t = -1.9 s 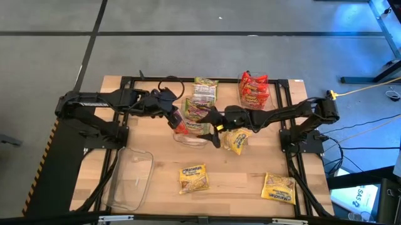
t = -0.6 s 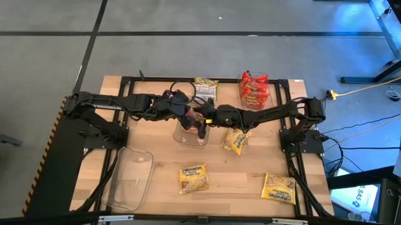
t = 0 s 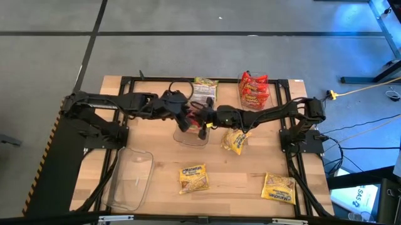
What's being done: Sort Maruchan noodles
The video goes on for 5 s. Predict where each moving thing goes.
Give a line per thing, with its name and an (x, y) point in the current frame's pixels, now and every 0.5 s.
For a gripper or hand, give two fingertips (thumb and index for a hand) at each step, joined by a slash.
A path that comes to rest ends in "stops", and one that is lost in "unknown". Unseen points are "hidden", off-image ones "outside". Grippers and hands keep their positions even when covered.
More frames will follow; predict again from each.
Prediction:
red noodle packet: (195, 119) (193, 111) (217, 100) (236, 97) (251, 96) (252, 104) (253, 105) stops
robot's left gripper: (190, 108)/(192, 110) (178, 110)/(179, 113) (187, 136)/(187, 140) (187, 132)/(187, 136) (187, 130)/(187, 134) (187, 130)/(187, 134) (187, 131)/(187, 134) (187, 131)/(187, 134) (187, 131)/(187, 134) (187, 125)/(188, 129) (187, 125)/(188, 129)
robot's right gripper: (188, 115)/(188, 115) (197, 113)/(197, 112) (222, 101)/(222, 101) (247, 89)/(247, 89) (257, 97)/(257, 97) (252, 106)/(252, 105) (251, 106)/(251, 105) (255, 101)/(256, 94) (232, 101)/(234, 94) (217, 110)/(218, 106) (207, 110)/(208, 108)

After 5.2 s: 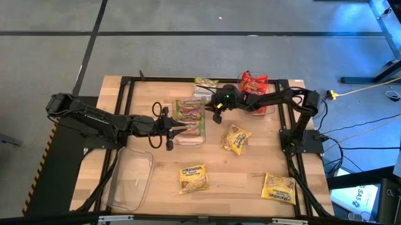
yellow noodle packet: (204, 94) (204, 94) (204, 94) (204, 94) (203, 94) (204, 92) (206, 90) (212, 94) (215, 106) (218, 119) (219, 131)
human hand: outside (237, 216)/(236, 206) (238, 217)/(234, 206) (238, 218)/(234, 208) (240, 219)/(237, 210) (244, 220)/(240, 212) (248, 222)/(244, 214) outside outside outside outside
robot's left gripper: (187, 125)/(188, 129) (187, 125)/(187, 129) (187, 125)/(187, 129) (187, 123)/(188, 126) (187, 123)/(188, 126) (187, 123)/(188, 126) (187, 123)/(188, 126) (187, 123)/(188, 126) (187, 123)/(188, 127) (189, 126)/(190, 132) (209, 140)/(208, 148)
robot's right gripper: (204, 109)/(205, 107) (208, 86)/(212, 77) (206, 97)/(208, 87) (207, 95)/(208, 89) (207, 92)/(207, 89) (208, 91)/(209, 88) (211, 88)/(211, 86) (218, 92)/(218, 89) (224, 95)/(224, 92) (224, 116)/(223, 112) (224, 126)/(223, 123)

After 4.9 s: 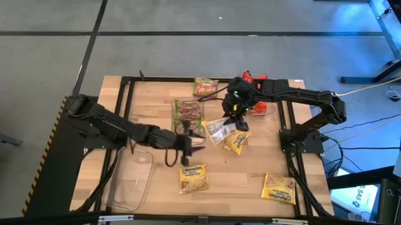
yellow noodle packet: (219, 130) (220, 133) (220, 133) (214, 133) (210, 136) (205, 135) (200, 132) (195, 128) (194, 130) (193, 135) (193, 137)
robot's left gripper: (206, 138)/(205, 147) (205, 135)/(207, 142) (193, 134)/(196, 142) (188, 136)/(190, 144) (184, 133)/(186, 141) (184, 127)/(187, 139) (190, 125)/(193, 136) (194, 125)/(197, 135) (195, 129)/(196, 134) (194, 135)/(195, 141) (194, 137)/(194, 143)
robot's right gripper: (224, 124)/(223, 121) (224, 127)/(223, 124) (224, 126)/(222, 123) (217, 126)/(216, 123) (214, 132)/(213, 128) (212, 129)/(212, 125) (208, 124)/(207, 120) (199, 125)/(199, 122) (202, 125)/(201, 118) (223, 135)/(221, 123) (215, 140)/(212, 128)

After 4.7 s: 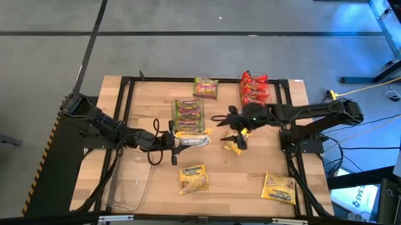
yellow noodle packet: (193, 137) (193, 137) (193, 137) (192, 137) (193, 137) (193, 137) (193, 137) (195, 137) (198, 137) (201, 146) (203, 158)
robot's left gripper: (194, 138)/(194, 144) (194, 137)/(194, 143) (194, 137)/(195, 143) (194, 138)/(195, 145) (194, 138)/(195, 144) (194, 137)/(195, 143) (194, 137)/(195, 144) (188, 135)/(189, 148) (184, 136)/(185, 148) (184, 146)/(183, 158) (192, 157)/(191, 170)
robot's right gripper: (220, 138)/(218, 126) (211, 141)/(209, 129) (205, 145)/(201, 134) (205, 146)/(201, 135) (204, 144)/(201, 128) (202, 154)/(197, 138) (199, 146)/(197, 137) (200, 142)/(199, 137) (204, 142)/(204, 137) (213, 158)/(212, 152) (215, 170)/(215, 163)

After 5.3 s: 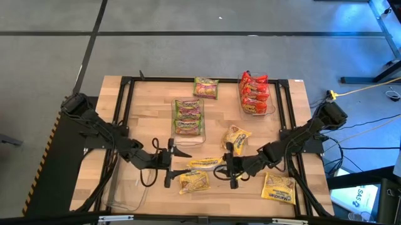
yellow noodle packet: (205, 164) (202, 162) (199, 162) (197, 161) (196, 160) (196, 160) (196, 160) (196, 159) (202, 154) (205, 153) (211, 144)
robot's left gripper: (192, 158)/(191, 171) (197, 155)/(197, 167) (196, 160)/(196, 170) (196, 162)/(196, 168) (192, 160)/(192, 166) (193, 160)/(193, 166) (193, 159)/(193, 165) (188, 154)/(189, 165) (185, 152)/(186, 162) (186, 152)/(187, 162) (189, 153)/(190, 162)
robot's right gripper: (212, 169)/(212, 163) (208, 168)/(208, 162) (206, 165)/(206, 159) (206, 167)/(206, 158) (217, 167)/(216, 153) (204, 172)/(204, 159) (201, 164)/(201, 159) (203, 162)/(202, 158) (208, 156)/(208, 151) (211, 155)/(211, 150) (218, 142)/(219, 138)

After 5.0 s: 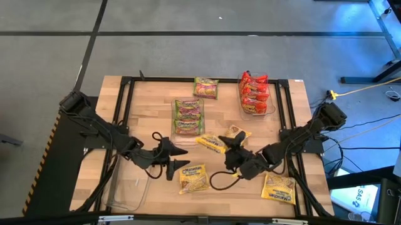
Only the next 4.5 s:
yellow noodle packet: (211, 144) (211, 135) (210, 134) (210, 130) (210, 127) (210, 124) (209, 123) (208, 121) (209, 119) (208, 116)
robot's left gripper: (189, 153)/(190, 162) (193, 150)/(195, 158) (200, 143)/(202, 150) (203, 133)/(205, 136) (204, 131)/(207, 134) (205, 129)/(207, 132) (204, 127)/(207, 130) (204, 122)/(207, 125) (206, 122)/(207, 123) (204, 119)/(204, 119)
robot's right gripper: (218, 142)/(219, 138) (219, 134)/(220, 130) (217, 132)/(218, 129) (220, 128)/(220, 125) (219, 121)/(219, 119) (219, 120)/(220, 118) (219, 118)/(220, 116) (217, 120)/(218, 118) (217, 121)/(218, 117) (220, 120)/(222, 114)

